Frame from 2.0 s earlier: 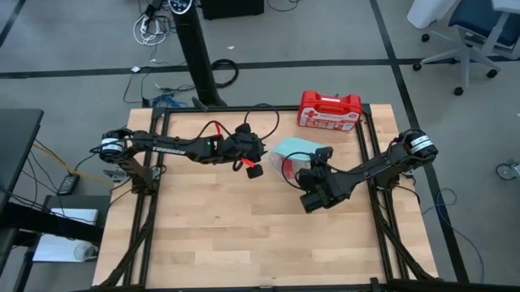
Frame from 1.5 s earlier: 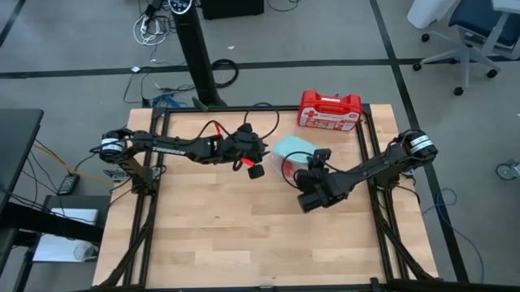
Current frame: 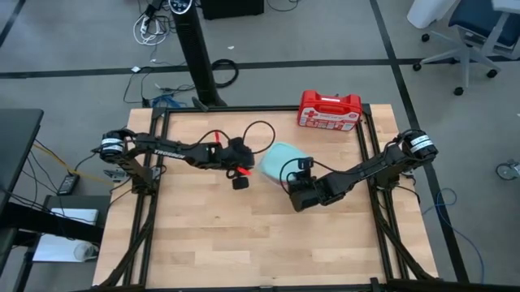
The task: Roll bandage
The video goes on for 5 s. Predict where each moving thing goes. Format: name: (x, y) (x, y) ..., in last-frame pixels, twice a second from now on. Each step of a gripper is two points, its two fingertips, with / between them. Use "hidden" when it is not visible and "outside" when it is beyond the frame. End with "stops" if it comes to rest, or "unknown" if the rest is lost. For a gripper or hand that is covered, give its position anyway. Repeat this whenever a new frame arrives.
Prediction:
plastic container with teal lid: (284, 165) (280, 167) (278, 169) (276, 171) (274, 172) (275, 174) stops
robot's right gripper: (294, 178)/(294, 176) (288, 180)/(288, 177) (281, 183)/(281, 181) (278, 185)/(278, 182) (275, 187)/(275, 184) (273, 190)/(274, 186) (274, 196)/(274, 189) (274, 198)/(273, 188) (273, 199)/(272, 187) (280, 193)/(279, 182) (311, 180)/(314, 171)

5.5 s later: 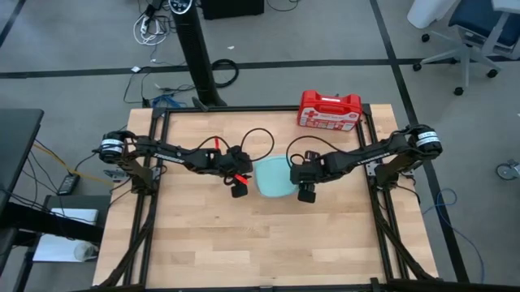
robot's left gripper: (251, 171)/(252, 177) (252, 171)/(252, 177) (252, 172)/(253, 177) (249, 175)/(250, 181) (246, 192)/(246, 198) (251, 186)/(251, 192) (255, 182)/(253, 188) (259, 183)/(257, 188) (260, 183)/(259, 188) stops

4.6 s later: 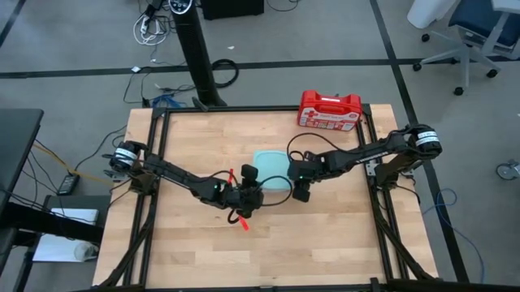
robot's left gripper: (263, 183)/(262, 188) (263, 182)/(262, 187) (267, 180)/(266, 185) (260, 167)/(260, 173) (256, 176)/(255, 182) (258, 178)/(258, 183) (253, 177)/(252, 183) (243, 192)/(242, 198) (251, 188)/(250, 194) stops
robot's right gripper: (294, 183)/(296, 175) (296, 186)/(298, 179) (299, 177)/(301, 170) (290, 167)/(292, 160) (284, 166)/(286, 159) (283, 162)/(285, 155) (289, 151)/(292, 144) (286, 149)/(289, 142) (283, 153)/(285, 146) (284, 153)/(286, 146) (280, 157)/(282, 151)

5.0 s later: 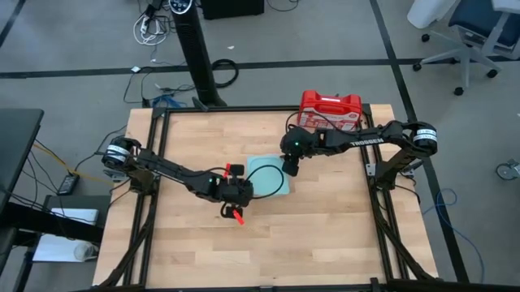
plastic container with teal lid: (268, 175) (268, 175) (268, 175) (265, 176) (266, 184) (264, 187) (263, 188) (262, 188) (261, 189) (263, 188) (266, 187)
robot's left gripper: (248, 186)/(248, 192) (244, 184)/(244, 190) (256, 176)/(256, 182) (251, 179)/(251, 185) (253, 185)/(253, 191) (254, 184)/(254, 190) (253, 185)/(254, 190) (253, 186)/(253, 191) (255, 186)/(255, 191) (267, 203)/(266, 208) (264, 202)/(263, 204)
robot's right gripper: (280, 157)/(282, 151) (281, 152)/(283, 146) (273, 176)/(274, 169) (273, 178)/(274, 171) (274, 176)/(275, 169) (275, 191)/(276, 184) (272, 198)/(272, 190) (267, 194)/(267, 186) (270, 196)/(271, 189) stops

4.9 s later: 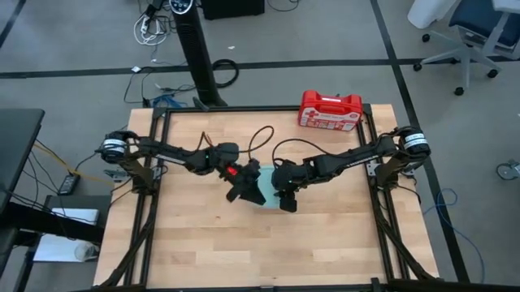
plastic container with teal lid: (266, 187) (266, 187) (266, 187) (269, 187) (268, 186) (268, 182) (266, 174) (265, 170) stops
robot's left gripper: (264, 203)/(262, 205) (260, 205)/(259, 205) (260, 205)/(260, 205) (266, 203)/(266, 203) (267, 201)/(267, 201) (268, 205)/(268, 205) (272, 192)/(272, 192) (258, 152)/(258, 152) (254, 144)/(254, 144) (255, 142)/(255, 142) (253, 135)/(253, 135)
robot's right gripper: (274, 196)/(274, 188) (273, 196)/(273, 189) (272, 196)/(272, 189) (273, 195)/(273, 187) (273, 195)/(273, 188) (273, 194)/(273, 187) (274, 189)/(274, 182) (269, 166)/(271, 159) (269, 174)/(271, 167) stops

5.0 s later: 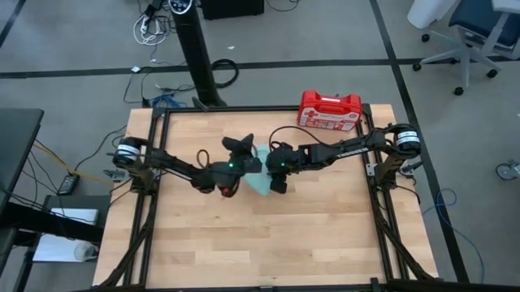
plastic container with teal lid: (262, 170) (262, 171) (263, 171) (263, 171) (263, 171) (263, 172) (263, 172) (264, 173) (266, 174) (269, 175) (272, 175)
robot's left gripper: (253, 135)/(253, 135) (254, 137)/(254, 137) (252, 135)/(252, 135) (252, 142)/(252, 142) (257, 149)/(257, 149) (259, 139)/(259, 139) (257, 131)/(257, 131) (258, 139)/(258, 139) (256, 144)/(256, 144) (264, 147)/(264, 147) (265, 131)/(265, 131)

